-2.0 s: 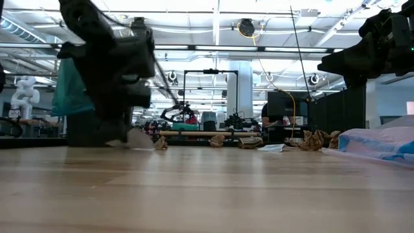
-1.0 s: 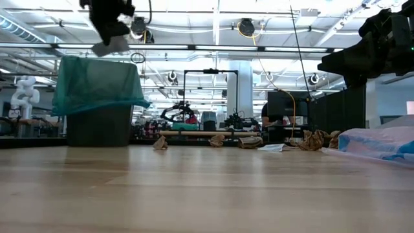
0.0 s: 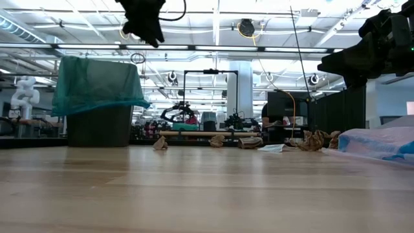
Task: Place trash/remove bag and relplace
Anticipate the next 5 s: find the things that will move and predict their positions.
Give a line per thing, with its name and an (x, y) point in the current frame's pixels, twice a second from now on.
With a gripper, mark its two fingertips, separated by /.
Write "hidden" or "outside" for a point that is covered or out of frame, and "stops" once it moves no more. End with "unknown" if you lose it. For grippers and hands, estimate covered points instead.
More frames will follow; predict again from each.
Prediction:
small brown paper wad: (160, 144) (160, 144) (162, 140) (166, 124) hidden hidden hidden hidden hidden hidden hidden
black bin with green liner: (99, 101) (99, 101) (99, 101) (99, 101) (99, 101) (99, 101) (102, 100) (116, 97) (131, 93) (142, 89) (142, 89)
robot's left gripper: (156, 48)/(161, 44) (157, 108)/(162, 111) (159, 141)/(161, 147) (165, 91)/(165, 91) (123, 42)/(123, 42) (118, 64)/(119, 66) (107, 66)/(109, 70) (115, 86)/(115, 86) (153, 87)/(153, 87) (171, 68)/(171, 68) (159, 25)/(159, 25)
robot's right gripper: (322, 67)/(318, 73) (322, 67)/(318, 73) (322, 67)/(318, 74) (322, 67)/(318, 73) (321, 60)/(318, 67) (321, 53)/(317, 59) (321, 53)/(317, 60) (321, 62)/(318, 70) (321, 62)/(318, 69) (320, 49)/(317, 56) (307, 52)/(308, 57)

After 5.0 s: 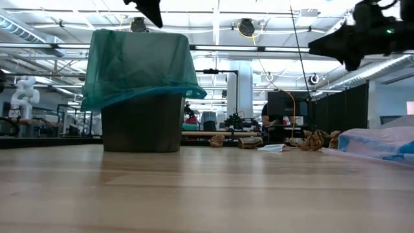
black bin with green liner: (142, 89) (142, 89) (142, 89) (142, 89) (142, 89) (142, 89) (143, 89) (147, 89) (151, 88) (193, 80) (195, 85)
brown paper ball: (217, 141) (217, 141) (217, 141) (215, 141) (213, 141) (215, 133) (217, 120) hidden hidden hidden hidden
robot's left gripper: (159, 25)/(159, 25) (163, 35)/(163, 35) (154, 36)/(154, 36) (152, 38)/(152, 38) (150, 40)/(150, 40) (152, 37)/(152, 37) (158, 27)/(158, 27) (158, 28)/(158, 28) stops
robot's right gripper: (307, 52)/(308, 57) (262, 73)/(264, 76) (228, 119)/(230, 119) (223, 142)/(225, 141) (219, 135)/(221, 135) (222, 145)/(222, 145) (212, 89)/(212, 89) (179, 44)/(179, 44) (193, 56)/(196, 56) (220, 71)/(222, 72) (246, 66)/(250, 68)

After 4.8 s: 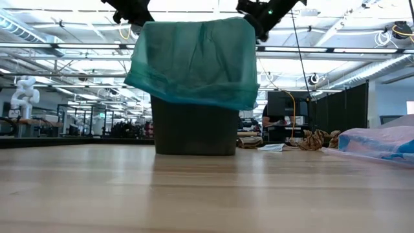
oblong brown paper wad: (250, 142) (250, 142) (246, 142) (242, 142) (242, 141) (241, 140) (235, 142) (233, 140) (229, 132) hidden hidden
robot's left gripper: (157, 29)/(157, 29) (157, 30)/(157, 30) (158, 29)/(158, 29) (157, 31)/(157, 31) (156, 33)/(156, 33) (155, 35)/(155, 35) stops
robot's right gripper: (234, 59)/(237, 59) (258, 108)/(264, 112) (257, 139)/(265, 144) (249, 138)/(252, 141) (248, 139)/(253, 143) (247, 138)/(256, 145) (245, 133)/(254, 140) (236, 135)/(244, 142) (236, 136)/(236, 136) (241, 100)/(241, 100) (247, 35)/(247, 35)

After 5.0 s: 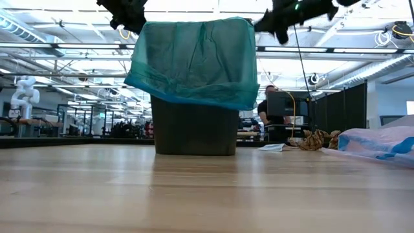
large crumpled brown paper: (312, 141) (312, 141) (312, 141) (312, 141) (312, 141) (306, 133) (285, 85) (266, 31) hidden hidden hidden
robot's left gripper: (153, 37)/(153, 37) (154, 36)/(154, 36) (177, 18)/(177, 18) (176, 32)/(176, 32) (174, 37)/(174, 37) (172, 51)/(172, 51) (172, 49)/(172, 49) (172, 34)/(172, 34) (169, 31)/(169, 31) (155, 50)/(155, 50) (150, 30)/(150, 30)
robot's right gripper: (247, 35)/(247, 35) (226, 5)/(226, 5) (232, 25)/(233, 33) (298, 96)/(302, 95) (314, 135)/(318, 131) (320, 153)/(321, 153) (292, 100)/(292, 100) (242, 36)/(242, 36) (217, 37)/(220, 43) (253, 61)/(256, 63) (282, 96)/(287, 95)

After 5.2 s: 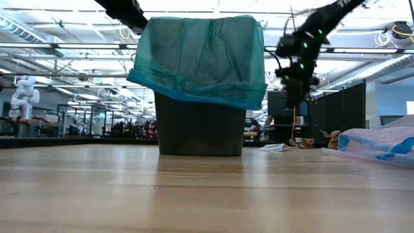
twisted brown paper scrap: (302, 143) (301, 143) (299, 137) (293, 115) hidden hidden hidden hidden hidden hidden hidden
crumpled brown paper: (333, 140) (333, 140) (333, 140) (333, 140) (333, 140) (333, 140) (333, 140) (333, 140) (333, 141) (333, 141) (324, 127)
robot's right gripper: (293, 114)/(300, 111) (306, 141)/(314, 138) (307, 150)/(308, 149) (291, 112)/(292, 112) (260, 55)/(260, 55) (217, 42)/(219, 45) (230, 27)/(234, 33) (301, 85)/(306, 83) (338, 139)/(344, 133) (339, 148)/(345, 145) (328, 136)/(328, 136)

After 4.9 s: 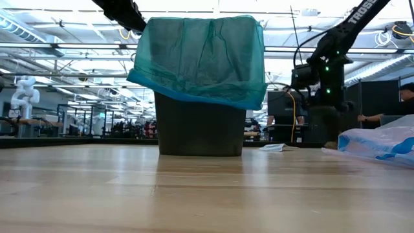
black bin with green liner: (200, 84) (200, 84) (200, 84) (200, 84) (200, 84) (200, 84) (196, 84) (190, 84) (187, 84) stops
crumpled brown paper: (332, 141) (291, 72) (266, 30) hidden hidden hidden hidden hidden hidden hidden hidden
flat white napkin: (273, 148) (273, 148) (273, 148) (273, 148) (273, 148) (273, 148) (273, 148) (273, 147) (273, 139) (273, 104) (249, 35)
robot's left gripper: (147, 31)/(147, 31) (147, 31)/(147, 31) (147, 31)/(147, 31) (148, 31)/(148, 31) (147, 32)/(147, 32) (147, 32)/(147, 32) (147, 32)/(147, 32) (147, 32)/(147, 32) (147, 32)/(147, 32) (150, 31)/(150, 31) (166, 12)/(166, 12)
robot's right gripper: (337, 143)/(337, 143) (290, 76)/(290, 76) (248, 5)/(248, 5) (217, 23)/(218, 31) (262, 34)/(259, 38) (289, 121)/(287, 112) (296, 141)/(292, 130) (290, 154)/(286, 143) (278, 148)/(278, 148) (276, 110)/(276, 110) (261, 14)/(261, 14)

